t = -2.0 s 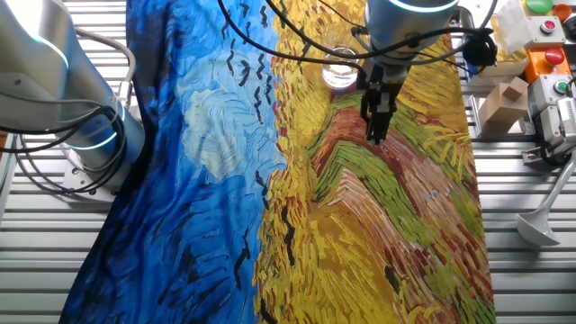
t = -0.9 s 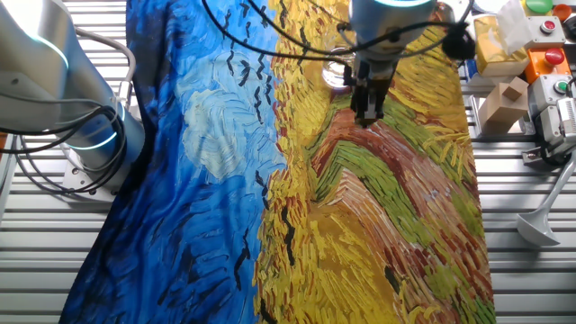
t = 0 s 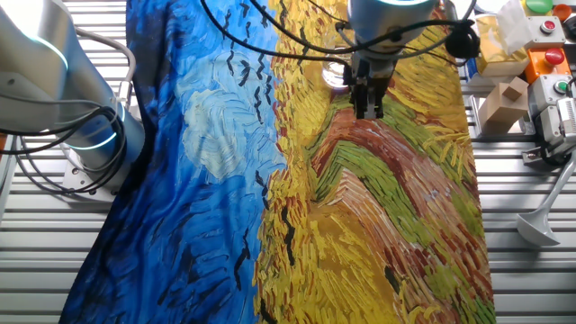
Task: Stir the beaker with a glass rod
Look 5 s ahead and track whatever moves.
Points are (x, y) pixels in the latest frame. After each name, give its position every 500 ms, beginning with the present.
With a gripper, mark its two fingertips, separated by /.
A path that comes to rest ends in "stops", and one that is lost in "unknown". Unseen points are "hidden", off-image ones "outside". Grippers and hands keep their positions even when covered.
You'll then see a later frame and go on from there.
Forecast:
black robot gripper: (359, 118)/(380, 117) (359, 103)/(379, 103) (356, 73)/(375, 70) (356, 58)/(376, 54) (358, 56)/(378, 51) (360, 57)/(380, 51) (362, 57)/(382, 51) (364, 56)/(384, 49) (368, 55)/(387, 47) stops

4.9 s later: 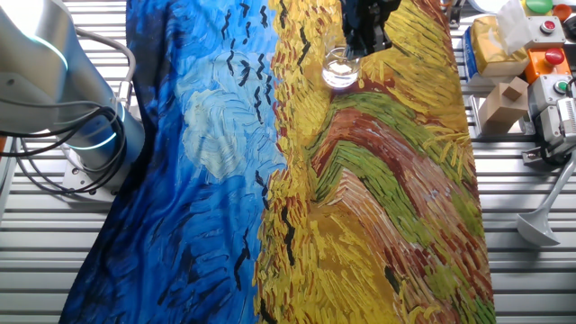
black robot gripper: (369, 55)/(389, 47) (367, 53)/(387, 45) (367, 53)/(387, 45) (367, 53)/(387, 45) (367, 53)/(387, 45) (367, 53)/(387, 45) (367, 53)/(387, 45) (368, 53)/(388, 45) (372, 46)/(392, 38) (378, 33)/(400, 24) (382, 15)/(404, 6)

